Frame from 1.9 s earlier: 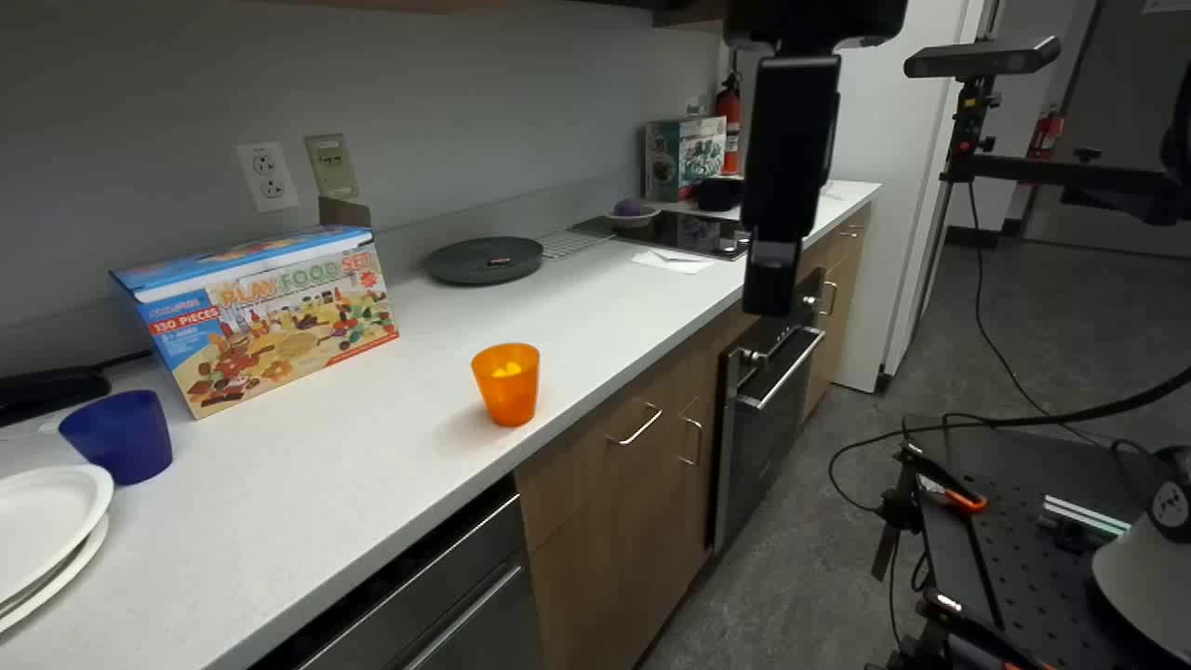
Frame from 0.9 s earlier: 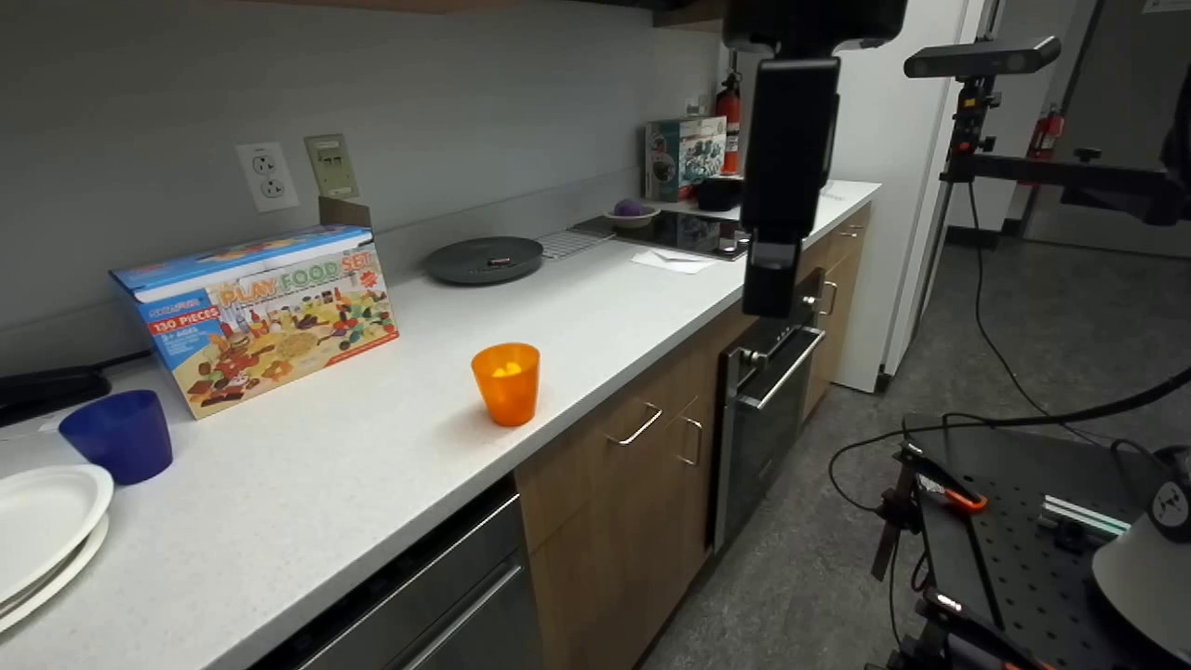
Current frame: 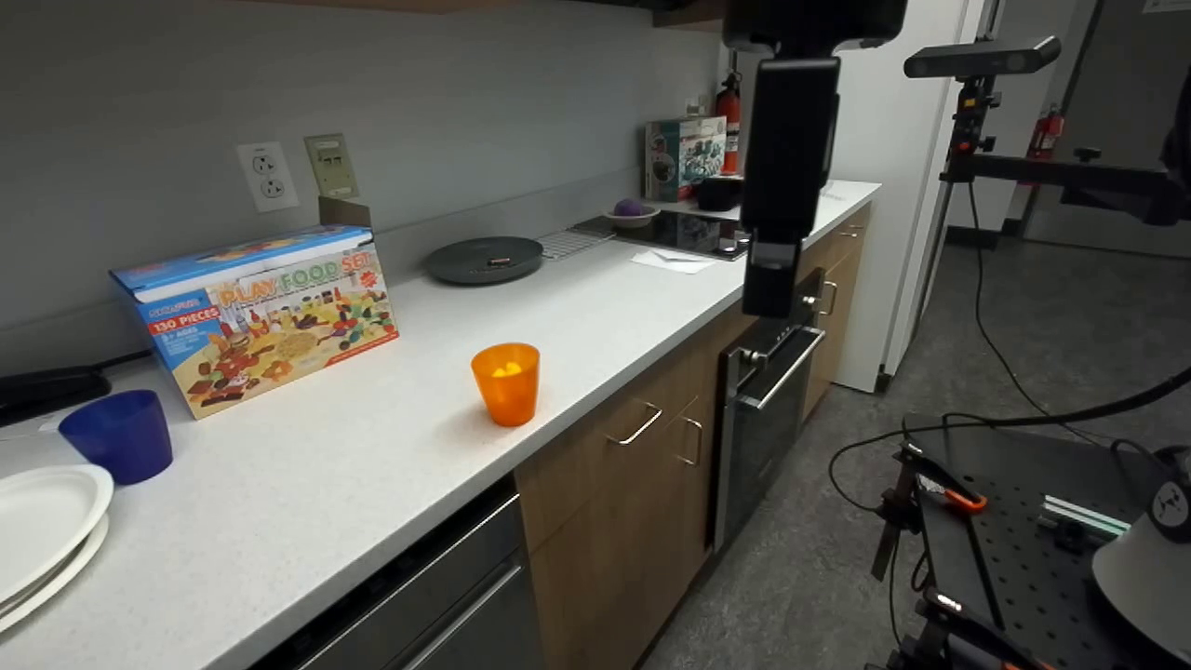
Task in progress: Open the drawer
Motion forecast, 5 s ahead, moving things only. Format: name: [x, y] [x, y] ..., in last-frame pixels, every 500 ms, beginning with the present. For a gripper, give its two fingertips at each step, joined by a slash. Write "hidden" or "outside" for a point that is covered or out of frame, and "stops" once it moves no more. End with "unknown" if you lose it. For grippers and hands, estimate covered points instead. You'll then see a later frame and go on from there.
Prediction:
gripper: [773, 255]/[762, 304] [773, 255]/[762, 304] [773, 255]/[762, 304] [771, 260]/[745, 305] [758, 283]/[702, 313] [768, 322]/[700, 342] [774, 328]/[704, 346] [792, 367]/[722, 379] [770, 395]/[703, 394] [734, 403]/[670, 394] [735, 404]/[672, 395]

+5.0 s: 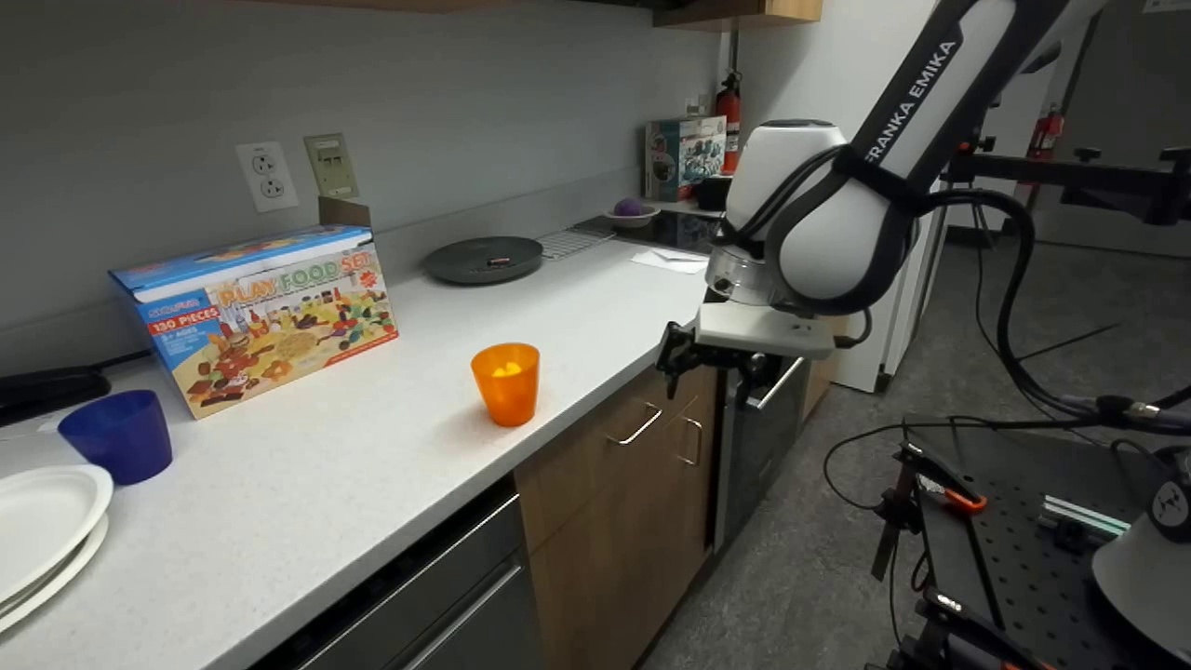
wooden drawer with metal handle: [616, 432] [616, 432] [616, 432] [616, 432] [616, 432] [616, 432] [621, 439] [633, 453] [642, 463] [648, 469] [650, 472]
gripper: [735, 404]/[672, 395] [744, 416]/[683, 403] [724, 431]/[666, 416] [704, 431]/[650, 413] [698, 439]/[646, 419] [696, 445]/[645, 423] [709, 457]/[656, 433] [741, 471]/[685, 446] [776, 486]/[716, 459] [786, 485]/[725, 461] [802, 457]/[738, 444]

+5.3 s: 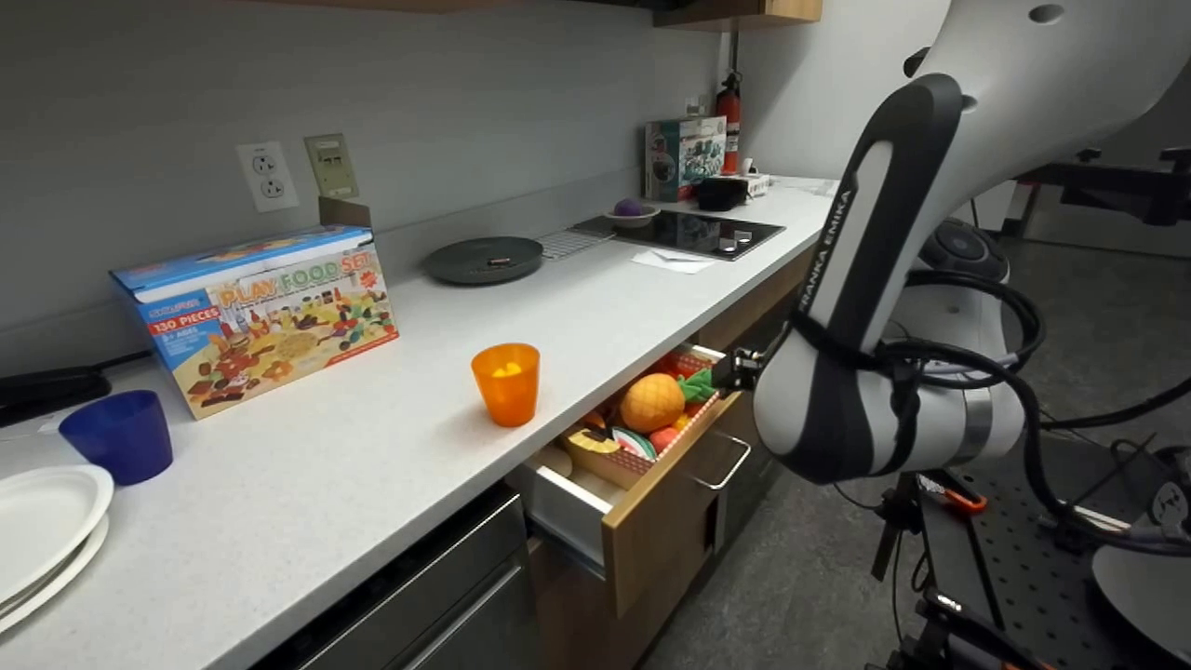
gripper: [784, 402]/[722, 394] [754, 367]/[693, 358] [748, 389]/[694, 392] [754, 389]/[710, 407] [745, 375]/[704, 400] [745, 365]/[708, 397] [745, 362]/[708, 394] [736, 324]/[702, 359] [696, 328]/[666, 365] [695, 356]/[664, 391] [699, 379]/[668, 413]

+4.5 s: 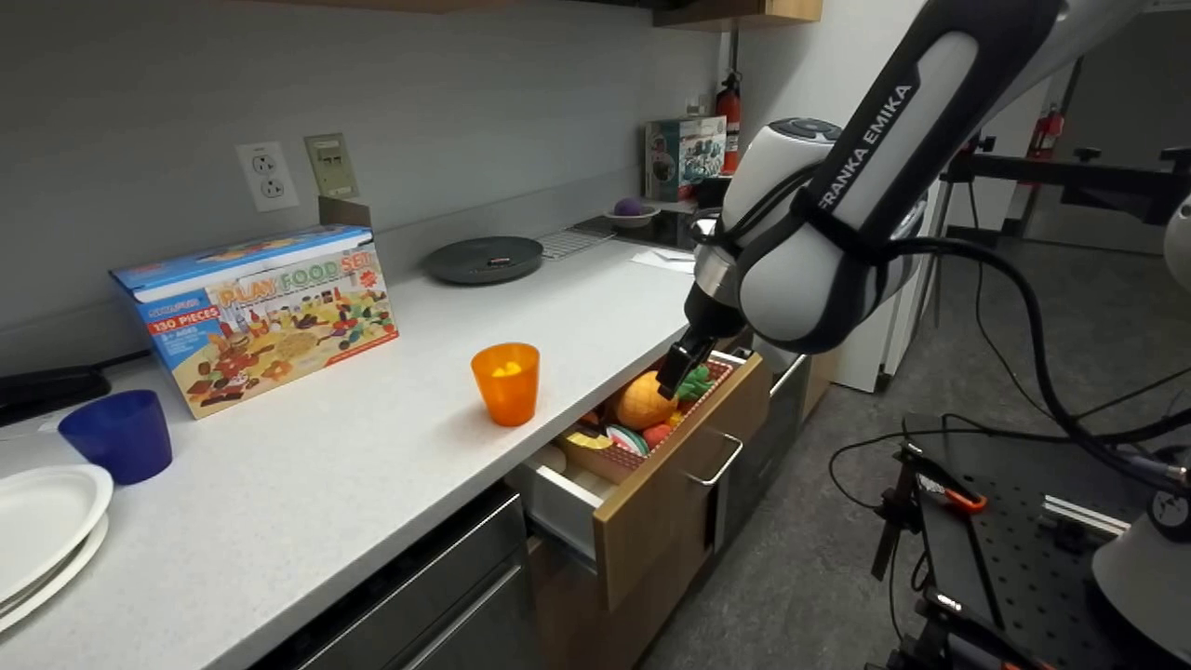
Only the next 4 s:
wooden drawer with metal handle: [648, 469] [648, 469] [655, 475] [663, 481] [674, 488] [688, 495] [698, 501] stops
gripper: [696, 358]/[665, 393] [699, 380]/[668, 414] [709, 388]/[678, 417] [726, 410]/[694, 437] [774, 434]/[745, 463] [795, 409]/[775, 446] [771, 339]/[751, 379] [747, 285]/[724, 324] [746, 283]/[723, 323]

